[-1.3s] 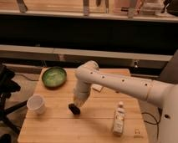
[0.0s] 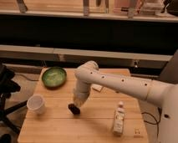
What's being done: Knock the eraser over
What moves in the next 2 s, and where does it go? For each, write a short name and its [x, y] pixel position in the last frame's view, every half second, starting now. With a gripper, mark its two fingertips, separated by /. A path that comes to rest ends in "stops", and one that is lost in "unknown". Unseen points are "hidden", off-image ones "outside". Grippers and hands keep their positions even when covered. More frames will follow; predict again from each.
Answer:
black eraser: [74, 109] [74, 109] [73, 109] [70, 111] [65, 116]
robot gripper: [77, 107]/[79, 107] [76, 106]/[78, 106] [76, 105]/[78, 105] [75, 105]/[77, 105] [74, 104]/[76, 104]

